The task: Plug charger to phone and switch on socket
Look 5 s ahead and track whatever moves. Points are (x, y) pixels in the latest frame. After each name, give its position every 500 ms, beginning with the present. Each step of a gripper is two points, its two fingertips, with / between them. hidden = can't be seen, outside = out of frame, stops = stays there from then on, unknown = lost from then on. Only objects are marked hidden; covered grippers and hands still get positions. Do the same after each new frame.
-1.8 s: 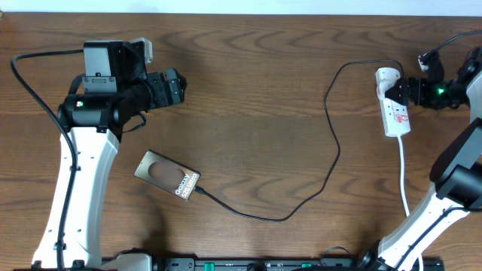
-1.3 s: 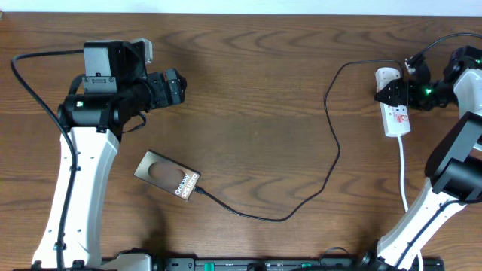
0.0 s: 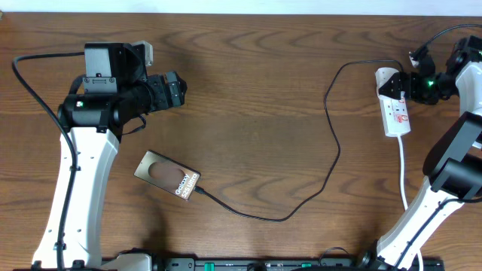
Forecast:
robot's left gripper: (152, 92)/(185, 85) (152, 92)/(185, 85) (152, 92)/(185, 86) (153, 93)/(185, 86) (153, 93)/(186, 86) (153, 93)/(186, 86) (153, 93)/(186, 86) (153, 94)/(186, 88) (152, 61)/(195, 64) (133, 106)/(179, 114) (127, 140)/(168, 145)
robot's right gripper: (381, 91)/(404, 95) (377, 94)/(400, 98) (377, 93)/(399, 98) (370, 96)/(389, 102) (371, 96)/(387, 103) (419, 69)/(456, 85) (459, 50)/outside stops

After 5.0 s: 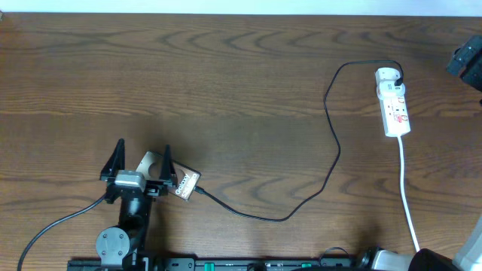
robot's left gripper: (127, 140)/(168, 145) (126, 155)/(161, 152) stops
robot's right gripper: (459, 51)/outside (459, 51)/outside (459, 51)/outside (459, 51)/outside (459, 51)/outside (459, 51)/outside (460, 34)/outside (402, 112)/(449, 121) (376, 144)/(416, 152) (370, 151)/(409, 159) (370, 151)/(409, 159)

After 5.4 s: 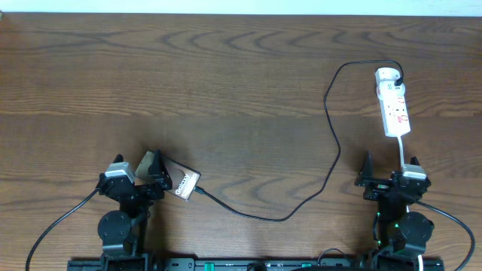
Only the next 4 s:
robot's right gripper: (368, 153)/(410, 158) (359, 155)/(401, 155) (348, 155)/(391, 149) (358, 154)/(401, 152) (357, 156)/(399, 154) (346, 156)/(388, 150) stops

